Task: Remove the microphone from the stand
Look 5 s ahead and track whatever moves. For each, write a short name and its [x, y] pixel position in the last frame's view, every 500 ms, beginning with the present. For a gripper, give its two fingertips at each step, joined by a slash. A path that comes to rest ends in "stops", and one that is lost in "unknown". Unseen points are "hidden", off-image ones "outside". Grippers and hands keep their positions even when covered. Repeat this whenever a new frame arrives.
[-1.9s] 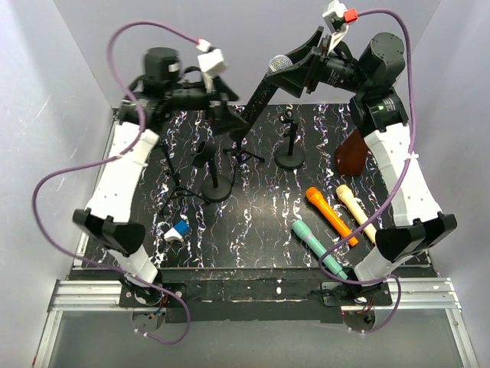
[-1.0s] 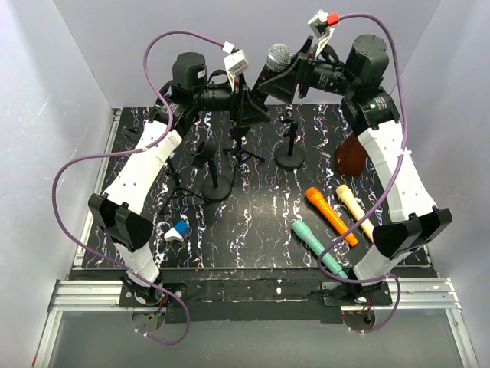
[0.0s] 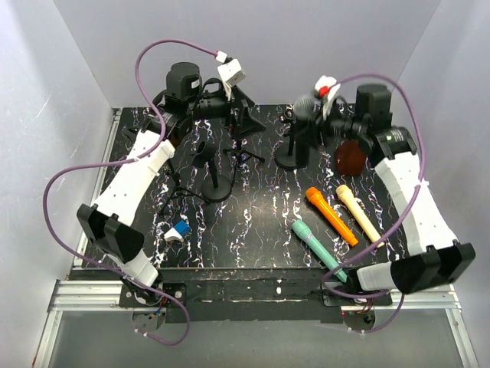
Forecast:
black microphone with silver head: [303, 131] [313, 200] [314, 224] stops
robot's left gripper: [255, 105]/[267, 127] [248, 105]/[259, 132] [202, 67]/[225, 96] [129, 90]/[165, 113] [121, 116]/[158, 129] [89, 92]/[131, 99] [64, 91]/[110, 95] [67, 92]/[113, 99] [70, 93]/[115, 100] [72, 93]/[117, 101] [71, 88]/[116, 98]
robot's right gripper: [294, 136]/[301, 128] [315, 210]/[320, 204] [313, 219]/[319, 214] [312, 218]/[320, 211] [285, 149]/[293, 140] [200, 140]/[206, 123] [165, 137]/[173, 121] [162, 141]/[167, 127] [165, 153]/[168, 137] [153, 148]/[155, 137] [153, 139]/[153, 138]

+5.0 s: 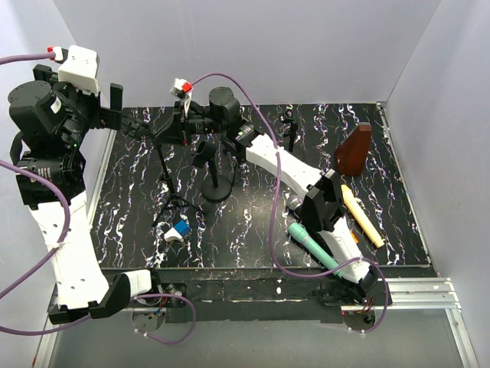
black tripod stand with shock mount: [162, 167] [209, 167] [236, 204] [238, 201] [239, 202] [239, 201] [240, 195] [242, 189] [242, 186] [241, 188] [245, 194]
robot's left gripper: [70, 87]/[116, 98] [72, 44]/[120, 67] [184, 146]/[192, 172] [191, 173]/[196, 202] [200, 193]/[204, 219] [209, 185]/[215, 211] [224, 195]/[228, 215] [234, 196]/[237, 211] [235, 198]/[237, 206] [234, 198]/[237, 203] [234, 197]/[236, 197]
robot's right gripper: [153, 139]/[153, 138] [204, 143]/[203, 142] [236, 179]/[235, 177] [235, 180]/[226, 168] [251, 171]/[250, 156] [237, 190]/[240, 174] [235, 177]/[235, 176] [236, 174]/[236, 174] [238, 170]/[238, 170] [240, 169]/[241, 169] [246, 176]/[246, 176]

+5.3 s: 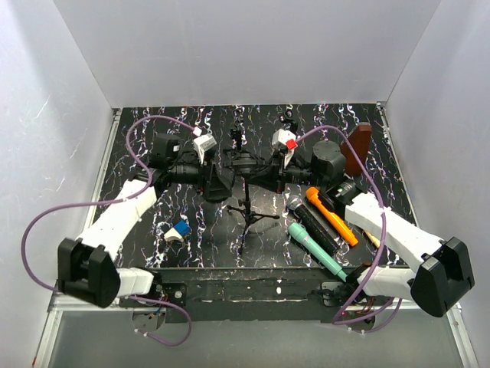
black tripod stand with shock mount: [248, 195] [250, 193] [251, 190] [252, 187] [252, 183] [253, 180] [253, 180] [253, 182] [253, 189] [253, 193] [252, 194]
robot's left gripper: [226, 186]/[232, 193] [235, 194]/[239, 211] [241, 193]/[244, 206] [244, 194]/[247, 206] [238, 197]/[242, 210] [242, 193]/[246, 205] [243, 188]/[247, 200] [246, 193]/[248, 199] [245, 196]/[246, 198] [244, 188]/[249, 191] [236, 189]/[239, 207]

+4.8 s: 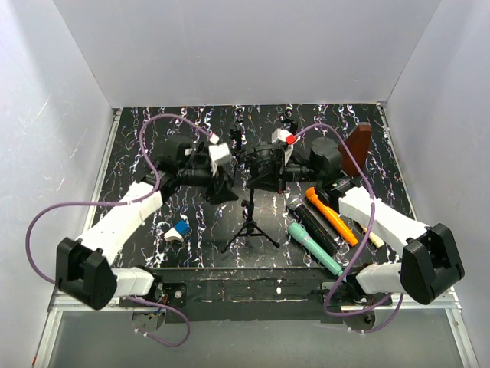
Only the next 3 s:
black tripod stand with shock mount: [253, 195] [251, 192] [251, 192] [249, 192] [248, 196] [250, 206] [250, 214]
robot's left gripper: [234, 182]/[239, 197] [244, 193]/[244, 207] [245, 199]/[244, 204] [243, 198]/[243, 201] [241, 198]/[244, 202] [226, 169]/[236, 185] [184, 143]/[208, 159]
robot's right gripper: [247, 183]/[247, 183] [245, 179]/[245, 179] [246, 180]/[246, 180] [246, 179]/[246, 179] [244, 183]/[244, 183] [253, 202]/[252, 181] [283, 183]/[297, 167]

